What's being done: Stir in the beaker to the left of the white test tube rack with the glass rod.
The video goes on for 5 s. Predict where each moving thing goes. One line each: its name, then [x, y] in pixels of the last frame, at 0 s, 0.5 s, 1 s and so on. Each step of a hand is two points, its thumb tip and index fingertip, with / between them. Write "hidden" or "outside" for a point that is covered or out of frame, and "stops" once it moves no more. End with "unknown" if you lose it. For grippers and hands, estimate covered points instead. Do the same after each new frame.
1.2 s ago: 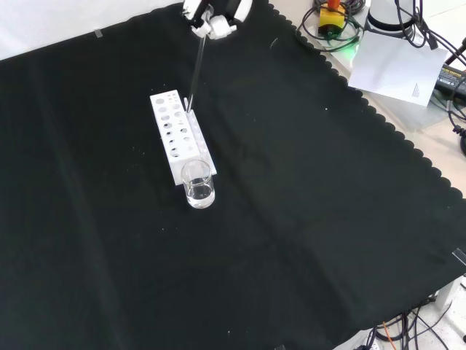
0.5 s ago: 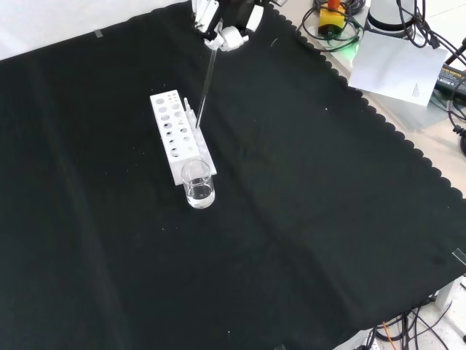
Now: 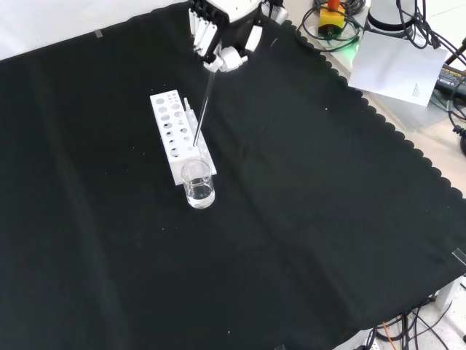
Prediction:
glass rod: [207, 95] [203, 113] [201, 132] [201, 149] [198, 156] [193, 155] [201, 155] [201, 157] [193, 155] stops
white five-fingered robot hand: [221, 63]/[210, 66] [216, 80]/[206, 85] [213, 98]/[203, 104] [211, 117]/[202, 122] [207, 126]/[198, 132] [202, 125]/[191, 131] [210, 124]/[201, 130] [211, 127]/[201, 134] [202, 125]/[192, 131] stops

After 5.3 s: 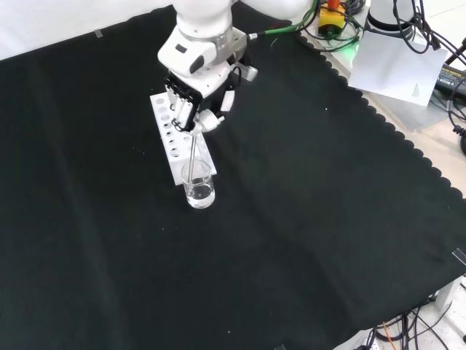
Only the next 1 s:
glass rod: [192, 155] [198, 146] [204, 150]
white five-fingered robot hand: [202, 125]/[191, 131] [208, 114]/[198, 120] [214, 118]/[203, 125]

